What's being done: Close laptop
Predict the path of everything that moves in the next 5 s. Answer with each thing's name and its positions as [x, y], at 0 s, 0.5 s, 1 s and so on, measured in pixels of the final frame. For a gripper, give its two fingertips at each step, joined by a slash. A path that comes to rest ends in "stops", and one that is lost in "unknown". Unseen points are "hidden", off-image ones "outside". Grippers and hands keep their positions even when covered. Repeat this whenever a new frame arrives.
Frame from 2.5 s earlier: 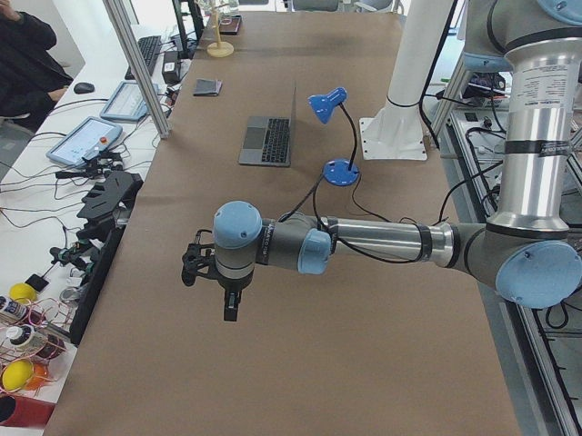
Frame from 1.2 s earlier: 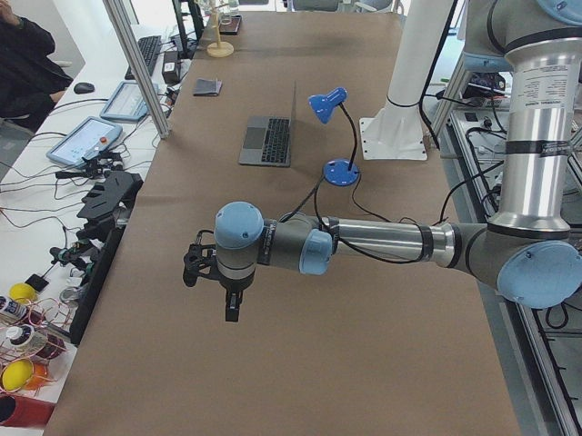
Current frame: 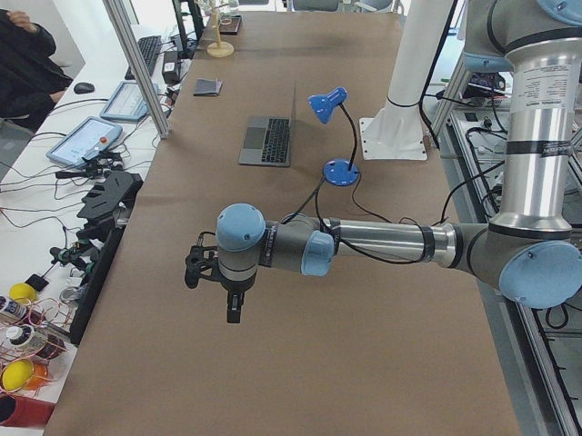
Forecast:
left gripper: [234, 323]/[235, 320] [227, 289]/[228, 285] [221, 254]/[221, 251] [216, 220]/[217, 218] [236, 198]/[237, 196] [256, 176]/[257, 174] [271, 160]/[272, 158] [282, 151]/[283, 149] [291, 142]/[292, 140] [293, 138]/[294, 136] [295, 133]/[296, 131]
right gripper: outside outside outside [265, 30]/[266, 28] [279, 44]/[280, 43] [293, 59]/[294, 58] [303, 69]/[304, 67] [310, 73]/[311, 71] [316, 77]/[317, 75] [311, 81]/[312, 79] [307, 85]/[308, 83]

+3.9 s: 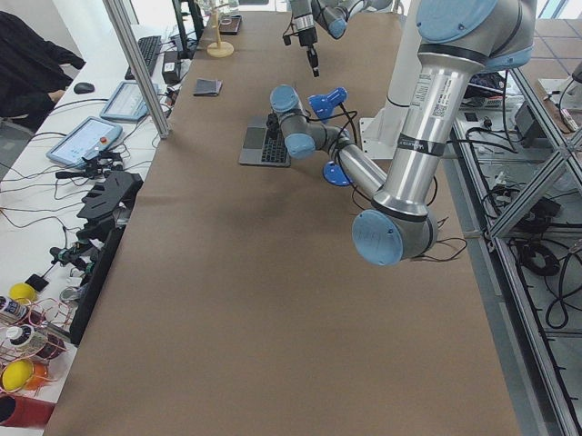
left gripper: [291, 143]/[292, 141] [293, 138]/[294, 136] [295, 134]/[296, 132] [296, 130]/[297, 128] [290, 129]/[291, 127] [282, 129]/[283, 127] [271, 131]/[272, 130] [262, 132]/[263, 130] [252, 136]/[253, 135] [250, 143]/[251, 141] [247, 147]/[248, 145]
right gripper: [316, 76]/[317, 74] [312, 80]/[313, 79] [308, 84]/[309, 83] [303, 88]/[304, 86] [299, 89]/[300, 87] [292, 90]/[293, 88] [281, 93]/[282, 91] [272, 96]/[273, 94] [264, 99]/[265, 97] [257, 103]/[258, 102] [251, 107]/[252, 105]

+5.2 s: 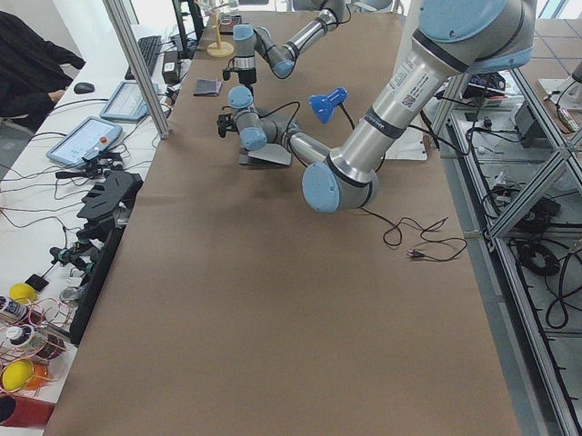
left gripper: [246, 147]/[247, 145] [246, 150]/[247, 148] [246, 153]/[247, 152] [245, 152]/[246, 150] [231, 152]/[231, 150] [214, 155]/[215, 153] [215, 190]/[216, 188] [222, 236]/[223, 233] [231, 273]/[232, 270] [244, 299]/[244, 297] [251, 315]/[252, 312]
right gripper: [249, 108]/[250, 106] [250, 113]/[251, 111] [251, 117]/[251, 115] [246, 114]/[247, 112] [238, 92]/[239, 90] [232, 68]/[233, 66] [243, 46]/[243, 44] [258, 25]/[259, 23] [266, 13]/[267, 11] outside outside

